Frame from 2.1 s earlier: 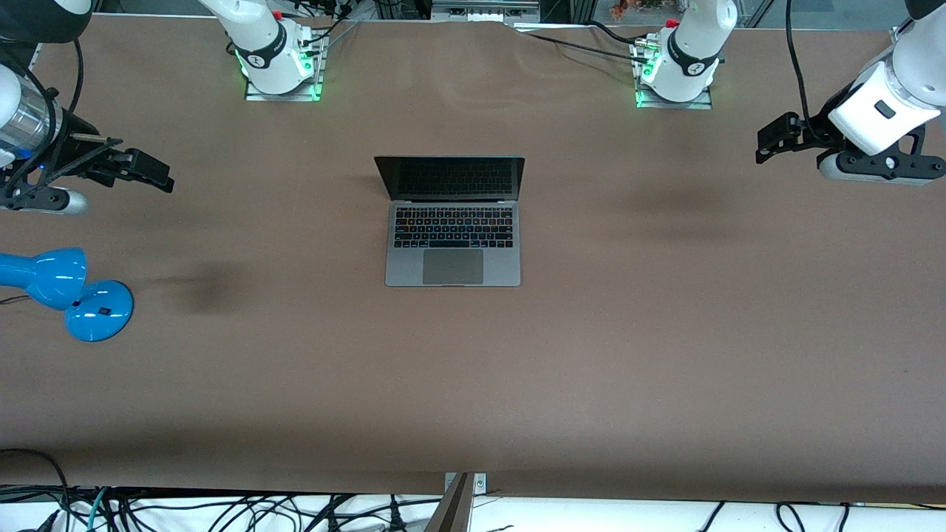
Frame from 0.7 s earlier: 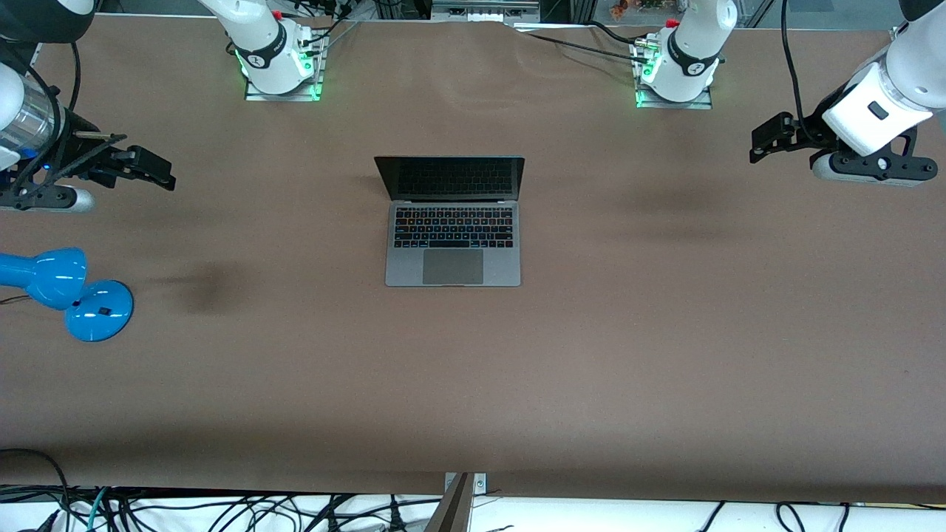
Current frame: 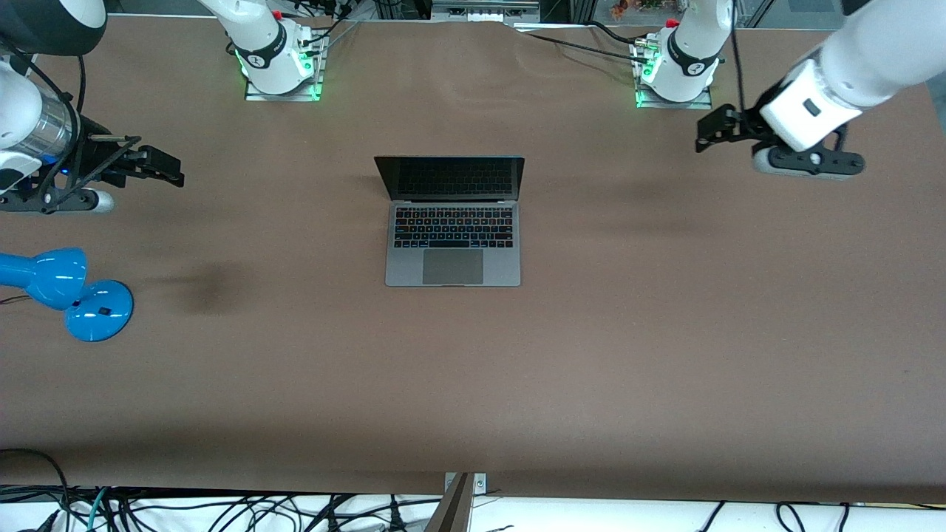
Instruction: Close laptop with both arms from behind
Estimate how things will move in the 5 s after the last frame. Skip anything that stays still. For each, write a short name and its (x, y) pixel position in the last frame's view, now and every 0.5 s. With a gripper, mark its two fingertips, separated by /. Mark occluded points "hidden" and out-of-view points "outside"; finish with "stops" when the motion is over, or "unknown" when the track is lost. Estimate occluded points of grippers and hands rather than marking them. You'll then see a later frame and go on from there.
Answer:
robot's left gripper: (697, 147)/(750, 152) (616, 128)/(669, 129) (583, 127)/(634, 127) (565, 128)/(596, 127) (557, 121)/(557, 121) (542, 119)/(542, 119) (528, 132)/(528, 132) (522, 137)/(522, 137) (518, 144)/(518, 144) (514, 155)/(515, 154) (514, 161)/(514, 161)
robot's right gripper: (127, 182)/(180, 182) (133, 183)/(187, 182) (260, 186)/(298, 178) (328, 157)/(352, 153) (354, 141)/(368, 139) (376, 125)/(388, 124) (387, 121)/(388, 121) (392, 131)/(392, 131) (396, 145)/(396, 145) (391, 154)/(391, 154) (391, 159)/(391, 159)

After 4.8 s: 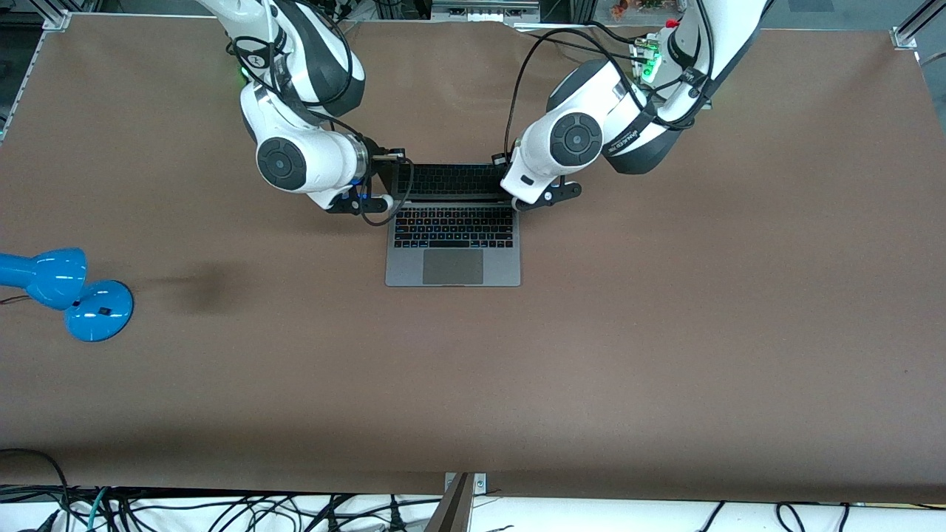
robot's left gripper: (514, 158)/(515, 158) (513, 169)/(513, 169) (513, 179)/(514, 179) (516, 194)/(516, 194) (516, 206)/(516, 206) (516, 215)/(516, 215) (512, 222)/(513, 222) (513, 230)/(513, 229) (513, 236)/(513, 236) (514, 240)/(514, 240) (513, 246)/(513, 246)
robot's right gripper: (391, 155)/(391, 155) (390, 167)/(391, 167) (390, 179)/(391, 179) (389, 193)/(390, 193) (391, 202)/(391, 202) (390, 218)/(390, 218) (390, 227)/(390, 227) (390, 237)/(390, 237) (387, 246)/(387, 246) (388, 254)/(388, 254) (392, 261)/(392, 261)

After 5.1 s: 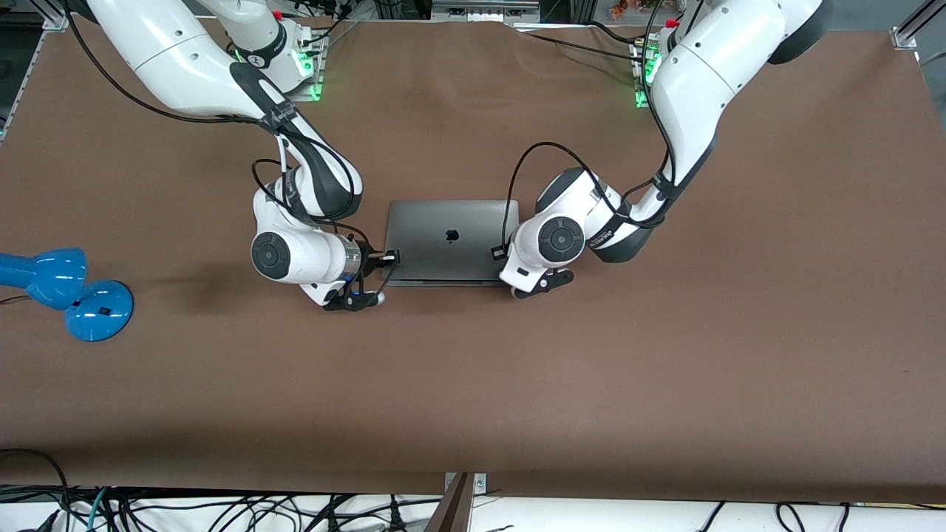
robot's left gripper: (513, 247)/(513, 247) (513, 250)/(514, 250) (515, 252)/(515, 252) (515, 252)/(515, 252) (515, 266)/(536, 258) (517, 253)/(555, 241) (547, 231)/(591, 220) (605, 204)/(655, 196) (660, 194)/(715, 191) (700, 187)/(756, 187) (717, 169)/(774, 169)
robot's right gripper: (392, 261)/(392, 261) (392, 268)/(392, 268) (393, 269)/(393, 269) (393, 272)/(394, 272) (388, 279)/(397, 278) (334, 287)/(370, 282) (233, 258)/(277, 257) (147, 232)/(202, 233) (97, 200)/(154, 206) (92, 171)/(151, 177) (95, 160)/(153, 166)

